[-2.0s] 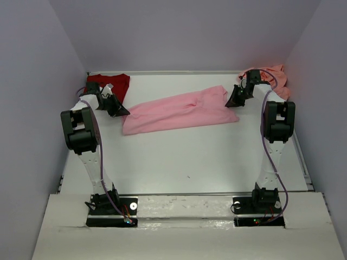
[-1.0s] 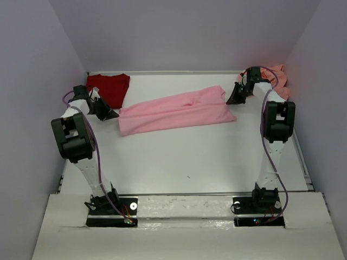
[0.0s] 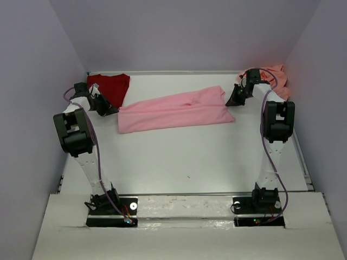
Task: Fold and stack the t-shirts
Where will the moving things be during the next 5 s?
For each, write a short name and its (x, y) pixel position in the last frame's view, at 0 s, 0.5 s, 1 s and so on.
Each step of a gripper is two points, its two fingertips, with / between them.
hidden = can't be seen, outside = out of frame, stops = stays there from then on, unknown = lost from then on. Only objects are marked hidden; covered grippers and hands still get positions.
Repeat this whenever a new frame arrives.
pink t-shirt: (179, 111) (181, 110) (182, 110) (182, 110) (182, 110) (182, 110) (182, 110) (179, 110) (177, 112) (167, 114) (163, 115)
robot's left gripper: (118, 111)/(118, 111) (114, 116)/(122, 108) (112, 103)/(119, 96) (129, 105)/(135, 99) (134, 100)/(141, 96) (140, 104)/(140, 103) (138, 105)/(138, 105) (139, 109)/(139, 109) (143, 124)/(144, 124) (150, 143)/(152, 142) (143, 126)/(145, 126)
robot's right gripper: (227, 105)/(227, 105) (224, 104)/(231, 107) (224, 102)/(231, 106) (227, 103)/(234, 107) (228, 120)/(228, 120) (225, 118)/(225, 118) (224, 116)/(224, 116) (222, 113)/(222, 113) (220, 102)/(220, 102) (210, 100)/(210, 100) (206, 100)/(206, 100)

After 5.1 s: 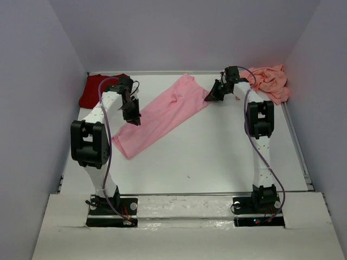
pink t-shirt: (162, 115) (162, 115) (162, 115) (168, 120) (175, 131) (181, 137) (184, 135) (186, 131) stops
robot's left gripper: (139, 125)/(141, 124) (135, 131)/(135, 131) (135, 135)/(135, 135) (145, 144)/(145, 144) (165, 160)/(165, 160) (176, 170)/(176, 170) (187, 162)/(187, 162) (185, 129)/(187, 129) (173, 149)/(178, 149) (170, 150)/(178, 150) (173, 168)/(182, 169)
robot's right gripper: (206, 100)/(206, 100) (206, 100)/(206, 100) (205, 100)/(205, 100) (204, 99)/(204, 99) (196, 95)/(196, 95) (190, 90)/(190, 90) (190, 89)/(190, 89) (215, 60)/(220, 63) (209, 126)/(216, 131) (205, 154)/(214, 157) (209, 167)/(218, 169)

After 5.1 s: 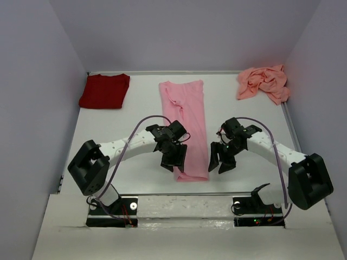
robot's right gripper: (209, 171)/(218, 173) (204, 174)/(212, 176) (201, 169)/(207, 170) (202, 169)/(204, 169) stops

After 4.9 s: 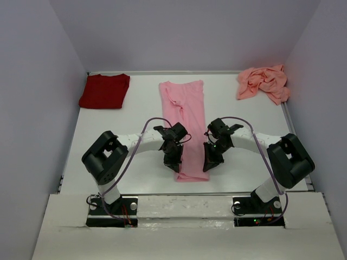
robot's left gripper: (179, 172)/(179, 172) (175, 173)/(175, 173) (169, 172)/(169, 172) (167, 173)/(167, 173) (166, 174)/(166, 174) (167, 174)/(167, 174) (164, 174)/(172, 173) (164, 174)/(172, 173) (163, 180)/(170, 178) (167, 175)/(175, 172) (167, 179)/(174, 176)
robot's right gripper: (203, 171)/(203, 171) (205, 170)/(205, 170) (207, 170)/(207, 170) (209, 169)/(209, 169) (211, 174)/(211, 174) (208, 176)/(214, 177) (203, 173)/(217, 175) (202, 177)/(214, 180) (201, 178)/(212, 184) (200, 176)/(210, 182) (202, 175)/(209, 179)

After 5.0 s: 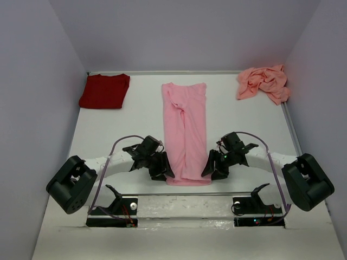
pink t-shirt: (186, 134) (186, 134) (186, 134) (186, 134) (186, 134) (185, 133) (185, 130) (184, 123) (184, 120) (184, 116) (184, 113)
robot's left gripper: (167, 179)/(174, 176) (164, 182)/(172, 179) (164, 183)/(171, 180) (166, 182)/(173, 179) (170, 181)/(170, 181) (169, 180)/(169, 180) (169, 171)/(169, 171) (163, 160)/(163, 160) (164, 147)/(164, 147) (164, 136)/(164, 136) (164, 127)/(164, 127)
robot's right gripper: (202, 175)/(209, 179) (204, 176)/(207, 178) (206, 178)/(206, 178) (206, 178)/(206, 178) (206, 178)/(206, 178) (205, 172)/(205, 172) (203, 167)/(203, 167) (202, 158)/(202, 158) (200, 149)/(200, 149) (201, 138)/(201, 138) (201, 130)/(201, 130)

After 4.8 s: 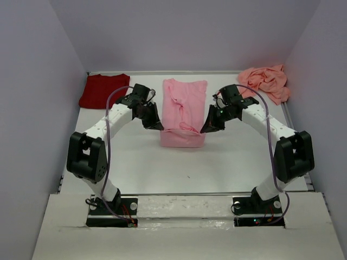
robot's left gripper: (163, 129)/(163, 129) (165, 121)/(165, 121) (166, 116)/(166, 116) (168, 116)/(168, 116) (168, 115)/(168, 115) (166, 114)/(166, 114) (161, 105)/(172, 101) (160, 99)/(174, 93) (167, 117)/(180, 113) (175, 125)/(189, 121) (188, 126)/(191, 124)
robot's right gripper: (201, 132)/(201, 132) (202, 125)/(202, 125) (203, 119)/(203, 119) (200, 120)/(200, 120) (198, 119)/(198, 119) (193, 115)/(201, 119) (192, 111)/(201, 115) (195, 107)/(203, 111) (190, 96)/(197, 98) (190, 101)/(196, 103) (190, 104)/(195, 106)

